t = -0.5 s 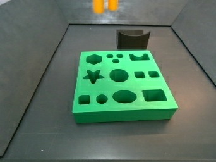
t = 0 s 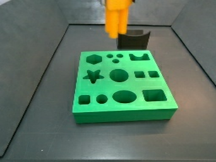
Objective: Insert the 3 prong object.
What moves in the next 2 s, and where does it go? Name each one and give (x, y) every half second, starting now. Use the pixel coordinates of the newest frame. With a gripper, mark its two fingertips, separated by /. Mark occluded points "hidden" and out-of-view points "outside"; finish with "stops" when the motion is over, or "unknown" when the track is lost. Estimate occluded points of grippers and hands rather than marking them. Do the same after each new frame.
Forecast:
orange three-prong peg: (117, 14) (118, 25) (118, 33) (118, 38) (117, 43)
robot gripper: (103, 5)/(134, 3) (107, 24)/(131, 20) (109, 35)/(130, 30) (109, 41)/(130, 36) (109, 45)/(130, 41)

